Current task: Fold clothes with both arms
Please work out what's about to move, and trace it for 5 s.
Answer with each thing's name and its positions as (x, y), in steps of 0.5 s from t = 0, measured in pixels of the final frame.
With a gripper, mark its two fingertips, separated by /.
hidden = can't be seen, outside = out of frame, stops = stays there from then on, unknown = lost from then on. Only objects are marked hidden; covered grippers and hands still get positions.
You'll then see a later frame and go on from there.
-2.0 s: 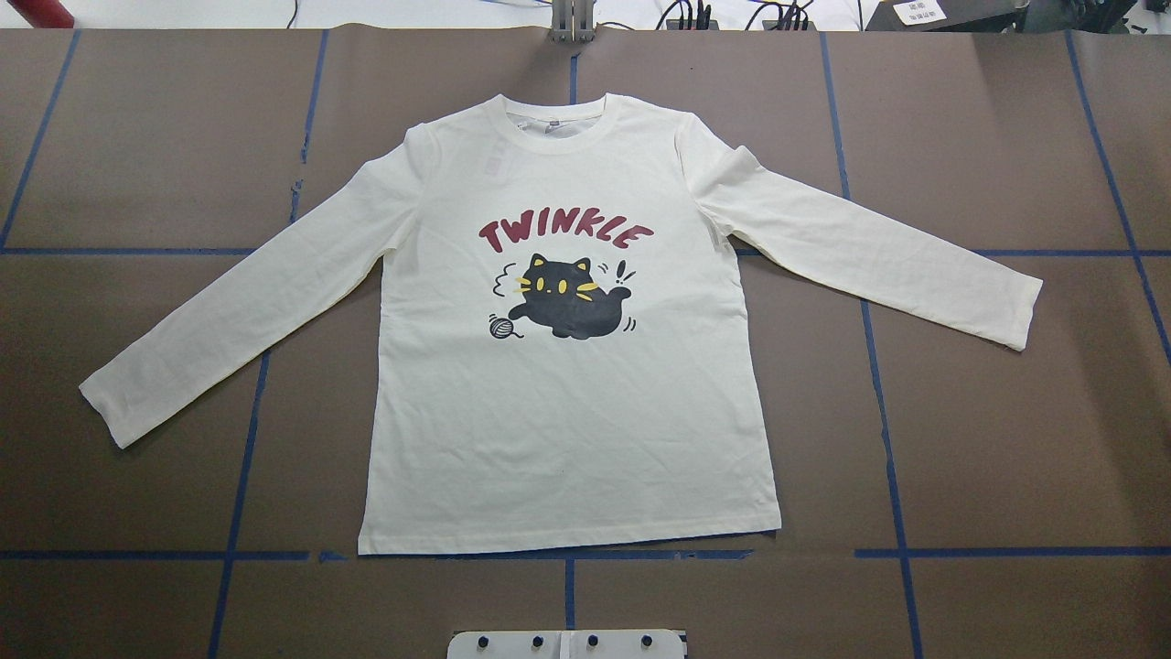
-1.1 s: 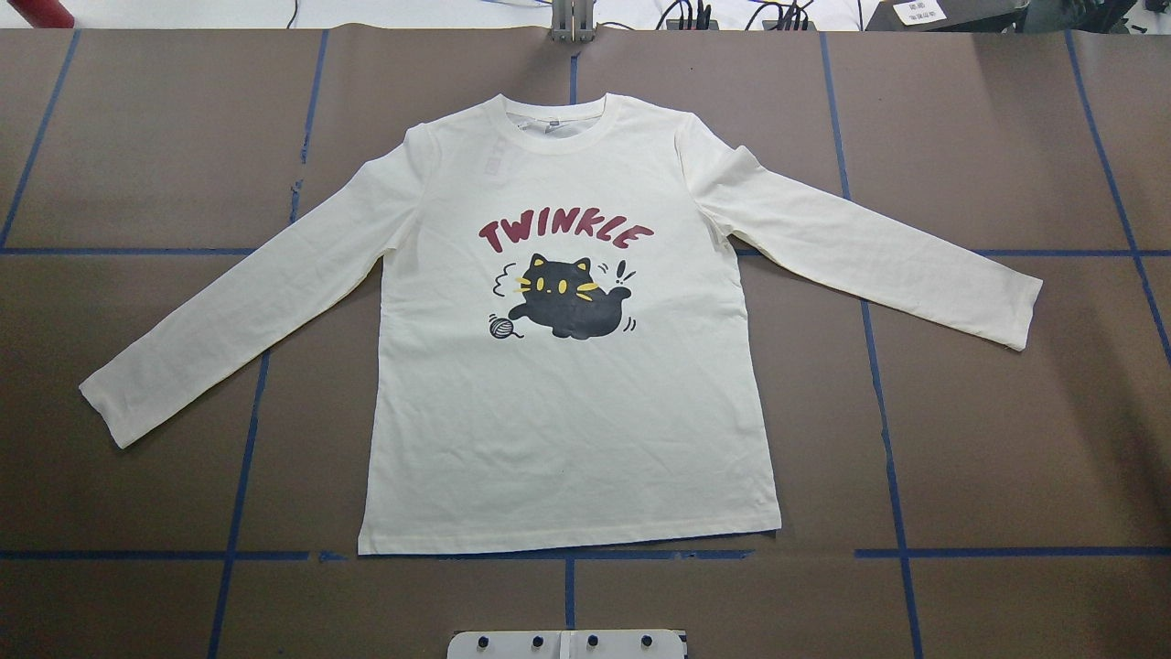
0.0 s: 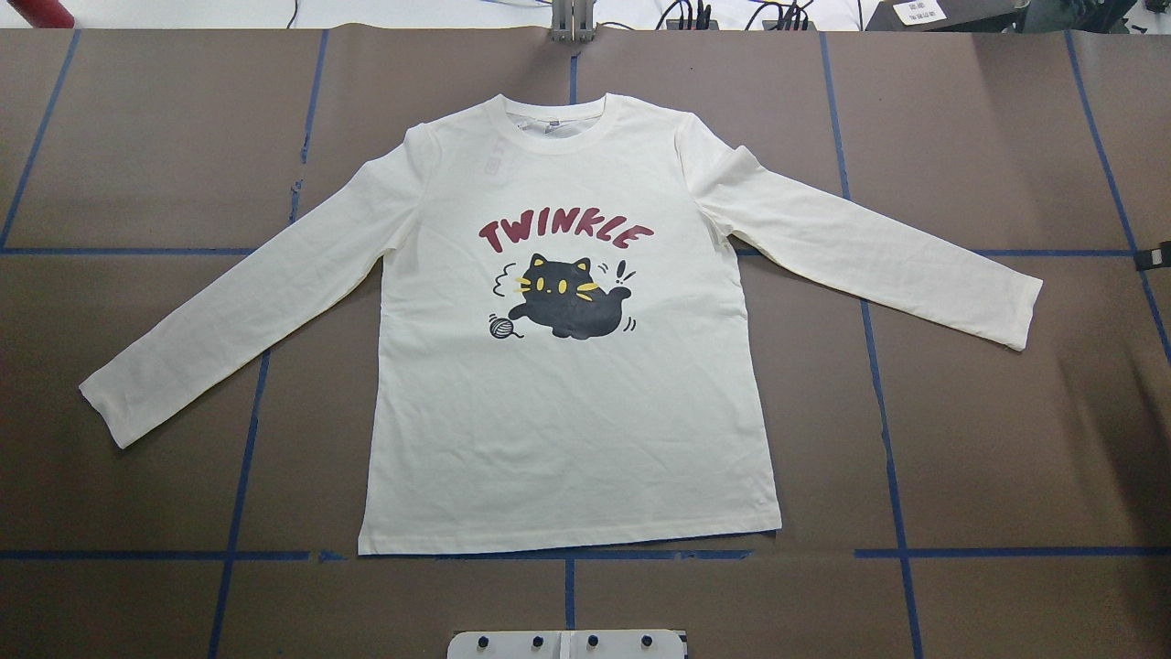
robot's right gripper: (1140, 262)/outside (1044, 284)/(1081, 286) (1032, 277)/(1059, 278) (1021, 270)/(1046, 271) (1017, 270)/(1039, 270) (1020, 274)/(1042, 275) (1023, 279)/(1048, 279) (1027, 278)/(1041, 279) (1024, 271)/(1024, 271) (993, 235)/(993, 235) (881, 117)/(881, 117)

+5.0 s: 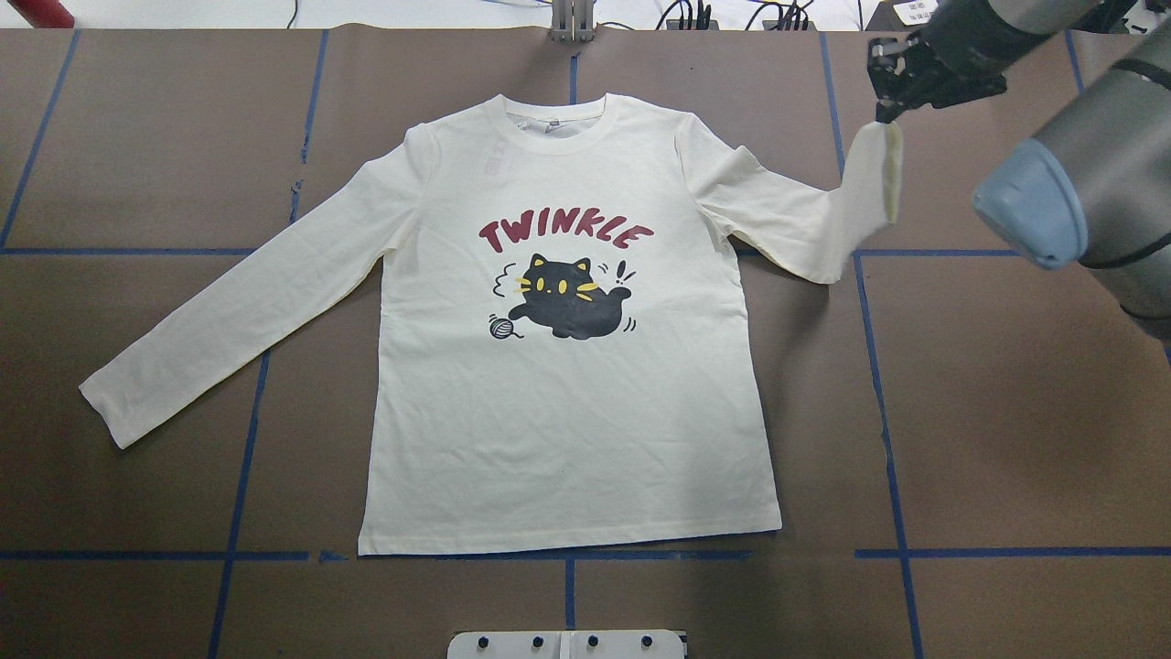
white long-sleeve cat shirt: (543, 318) (526, 323) stops
robot's left gripper: outside outside outside outside outside outside outside outside/(40, 330) (53, 347)/(95, 398) (87, 385)/(125, 438) (91, 394)/(128, 447)
robot's right gripper: (881, 117)/(881, 117) (688, 42)/(688, 42) (488, 123)/(488, 123) (407, 173)/(407, 173) (376, 151)/(408, 158) (413, 70)/(492, 88) (615, 46)/(690, 48) (804, 73)/(872, 61) (895, 105)/(962, 91) (909, 116)/(975, 102) (911, 118)/(978, 104)

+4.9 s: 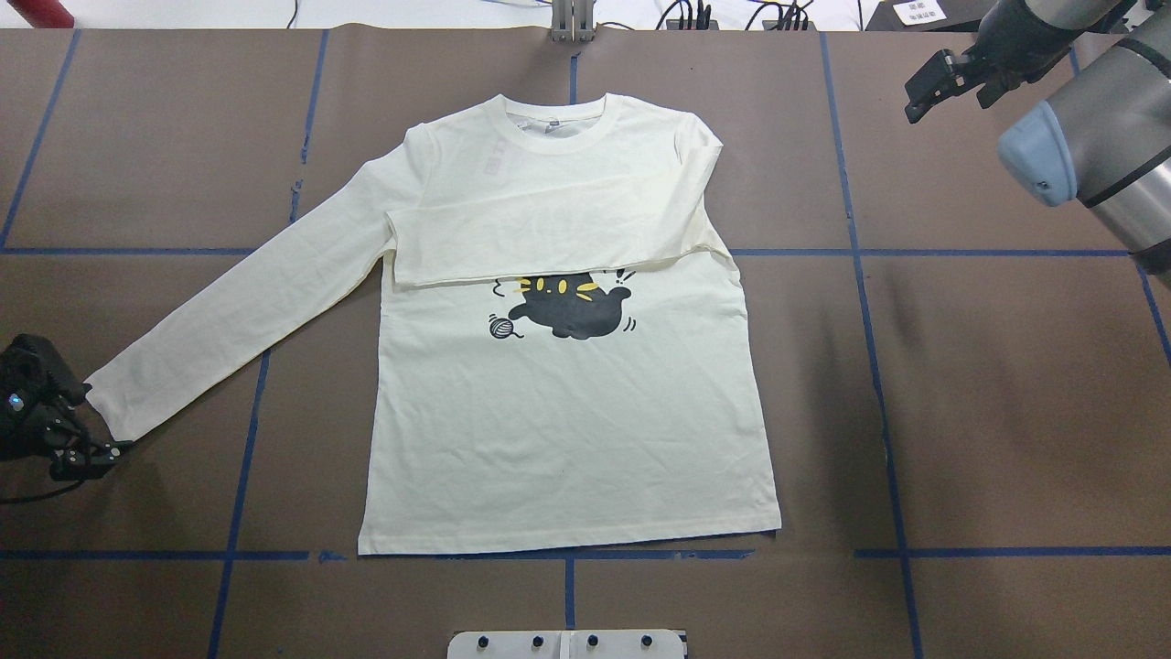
white long-sleeve cat shirt: (521, 328) (521, 328) (521, 328) (522, 327) (529, 326) (542, 326) (554, 327) (566, 329) stops
robot's left gripper: (90, 391)/(127, 444) (102, 403)/(136, 455) (115, 411)/(139, 450) (125, 417)/(126, 419) (142, 356)/(143, 358) (221, 200)/(223, 201) (339, 89)/(341, 90) (515, 63)/(517, 63) (635, 142)/(637, 143) (653, 156)/(671, 163) (642, 162)/(710, 183)
robot's right gripper: (911, 118)/(977, 104) (914, 121)/(980, 107) (913, 119)/(979, 105) (911, 117)/(978, 103) (922, 121)/(988, 107) (1025, 136)/(1089, 112) (1103, 156)/(1165, 128) stops

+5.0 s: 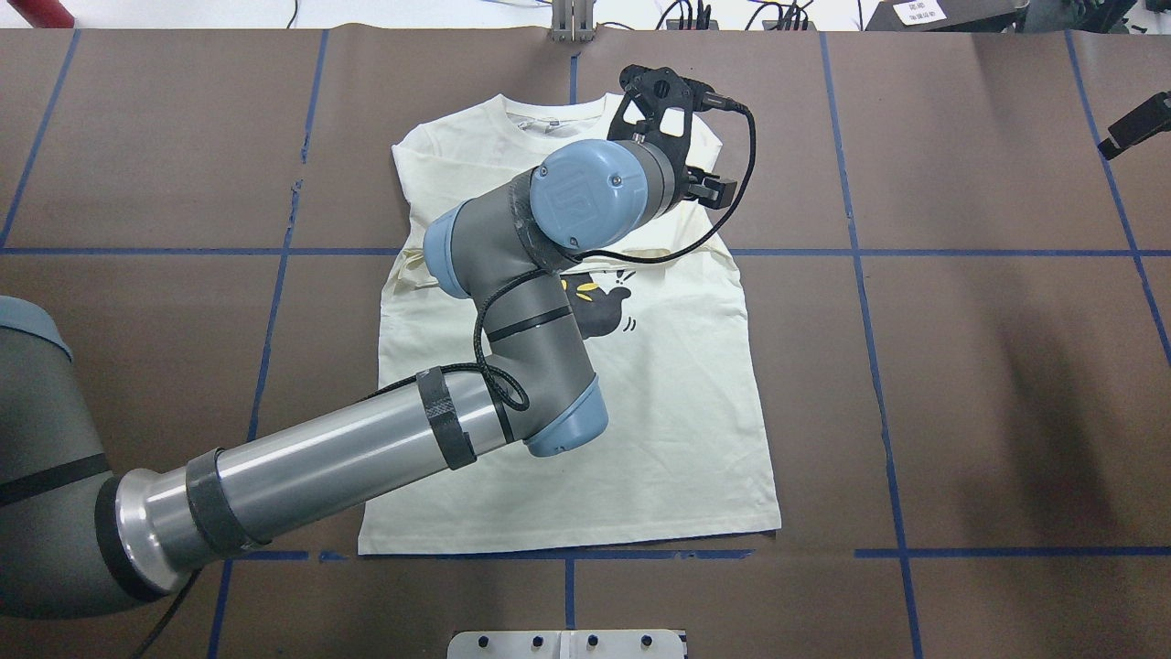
robot's left gripper: (642, 162)/(710, 183) (613, 169)/(681, 190) (526, 203)/(593, 224) (434, 230)/(499, 254) (365, 209)/(428, 237) (276, 169)/(337, 200) (255, 160)/(315, 189) stops
robot's right gripper: (1106, 152)/(1169, 126) (1047, 145)/(1117, 133) (954, 175)/(1028, 176) (879, 235)/(956, 245) (758, 242)/(834, 251) (671, 198)/(737, 204) (618, 213)/(669, 209) (593, 238)/(630, 228) (614, 247)/(639, 235) (619, 257)/(641, 245) (626, 255)/(642, 245)

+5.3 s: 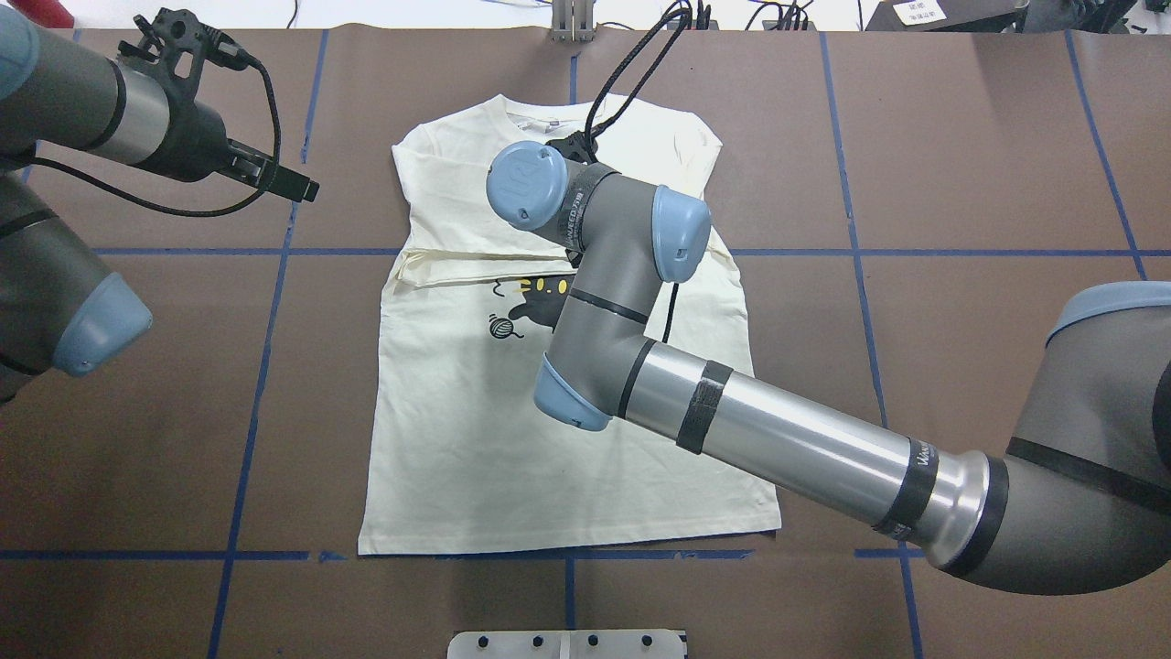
robot's left gripper: (255, 163)/(314, 192) (256, 165)/(314, 194) (255, 165)/(314, 194) (255, 165)/(314, 194) (256, 165)/(314, 194) (258, 165)/(316, 194) (261, 163)/(319, 193) (260, 164)/(319, 193) (258, 164)/(317, 193) (259, 188)/(322, 207) (269, 275)/(329, 285)
robot's right gripper: (630, 250)/(638, 245) (629, 247)/(637, 242) (622, 256)/(645, 244) (627, 250)/(639, 242) (630, 234)/(630, 234) (682, 217)/(682, 217) (728, 218)/(728, 218) (743, 226)/(746, 225) (713, 212)/(754, 199) (683, 213)/(754, 210) (715, 315)/(784, 338)

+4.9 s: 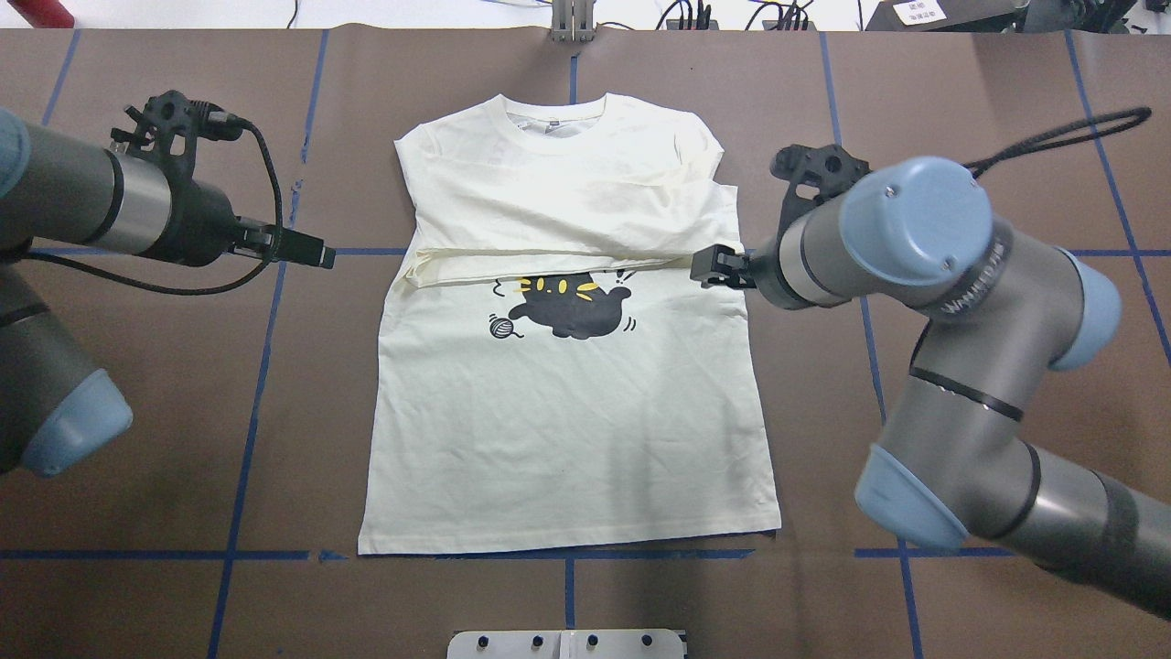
robot's left gripper: (269, 246)/(331, 259) (278, 348)/(327, 349) (330, 453)/(370, 449) (356, 515)/(390, 510) (357, 532)/(391, 528) (361, 537)/(390, 534) (364, 536)/(387, 533) (358, 539)/(384, 537) (356, 550)/(382, 548) stops
robot's right gripper: (707, 280)/(779, 295) (740, 387)/(800, 421) (744, 412)/(800, 450) (745, 411)/(801, 449) (745, 411)/(801, 449) (746, 411)/(803, 449) (752, 412)/(808, 451) (751, 414)/(808, 452) stops

